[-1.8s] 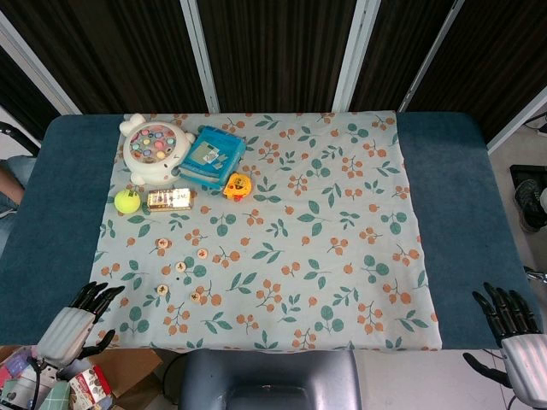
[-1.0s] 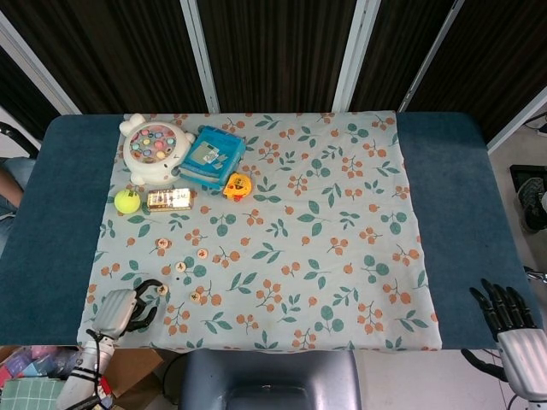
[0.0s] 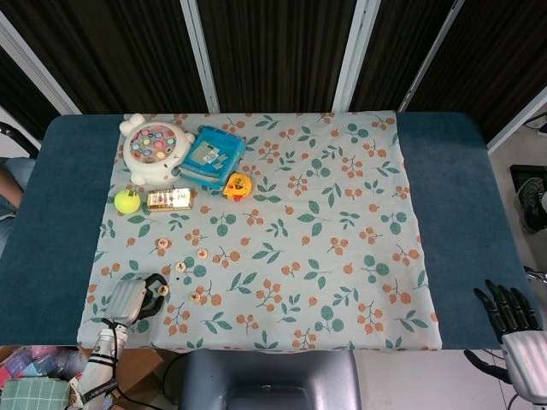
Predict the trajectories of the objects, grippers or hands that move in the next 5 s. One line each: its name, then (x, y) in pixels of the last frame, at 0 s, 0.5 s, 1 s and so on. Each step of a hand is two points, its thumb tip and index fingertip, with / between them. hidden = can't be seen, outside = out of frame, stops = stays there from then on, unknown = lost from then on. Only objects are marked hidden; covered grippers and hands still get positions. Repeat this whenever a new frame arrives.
round wooden chess piece: (163, 290) (165, 276) (179, 268) (179, 266) (179, 266) (179, 266) hidden hidden hidden hidden (179, 266)
left robot hand: (162, 296)/(166, 284) (164, 282)/(168, 270) (179, 274)/(181, 262) (178, 272)/(181, 261) (178, 272)/(181, 258) (185, 270)/(188, 255) (203, 263)/(206, 248) (207, 260)/(210, 245) (203, 260)/(205, 246) (203, 258)/(204, 247) (192, 264)/(194, 252)
right robot hand: (465, 351)/(474, 289) (465, 350)/(475, 288) (467, 350)/(477, 288) (468, 350)/(479, 288) (468, 350)/(479, 288) (468, 350)/(479, 288) (471, 351)/(484, 288) stops

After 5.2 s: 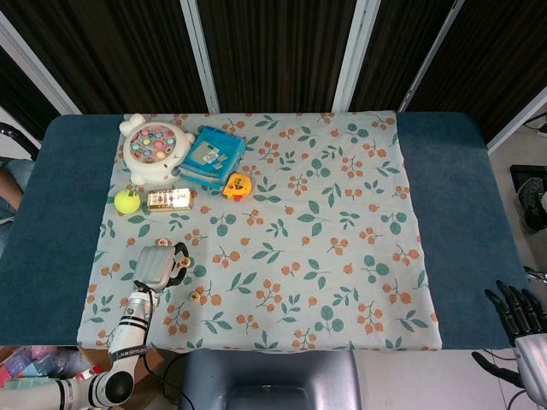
left robot hand: (184, 268)/(187, 256) (182, 269)/(185, 257) (179, 269)/(182, 257) (178, 270)/(181, 257) (179, 268)/(183, 253) (188, 276)/(193, 259) (186, 278)/(191, 263) (184, 277)/(188, 263) (180, 265)/(183, 250) (168, 247)/(171, 231) (161, 247)/(163, 233)

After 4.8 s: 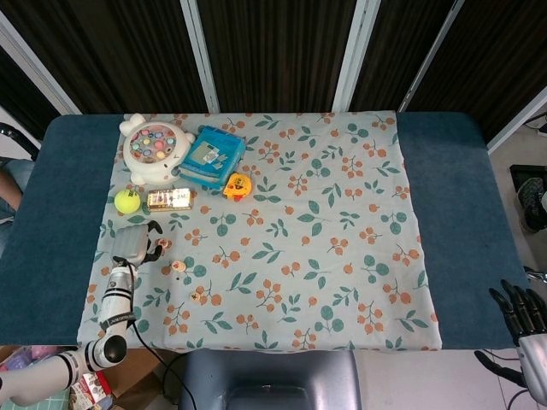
round wooden chess piece: (162, 243) (162, 243) (162, 244) (163, 245) (166, 243) (176, 265) stops
left robot hand: (160, 246)/(162, 232) (163, 249)/(165, 236) (163, 250)/(165, 238) (164, 251)/(166, 240) (168, 248)/(170, 237) (178, 271)/(180, 259) (178, 270)/(180, 259) (177, 270)/(180, 258) (177, 270)/(180, 256) (185, 277)/(189, 259) (187, 306)/(195, 286)

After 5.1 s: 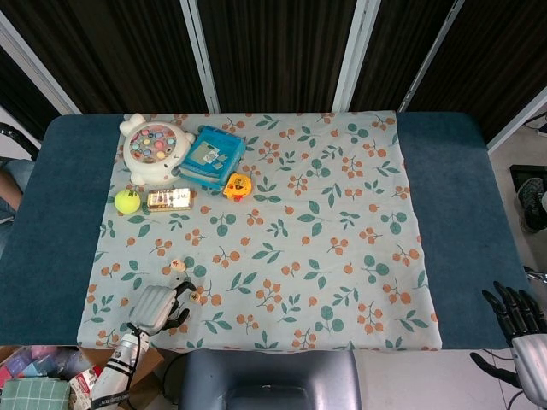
round wooden chess piece: (195, 296) (195, 296) (195, 298) (194, 299) (190, 287) (176, 256) (177, 261) stops
left robot hand: (187, 310)/(196, 290) (191, 308)/(198, 289) (194, 305)/(199, 292) (193, 304)/(198, 294) (189, 293)/(193, 281) (177, 262)/(180, 250) (178, 266)/(181, 255) (178, 269)/(180, 257) (175, 268)/(178, 256) (175, 269)/(179, 248) (143, 312)/(150, 276)

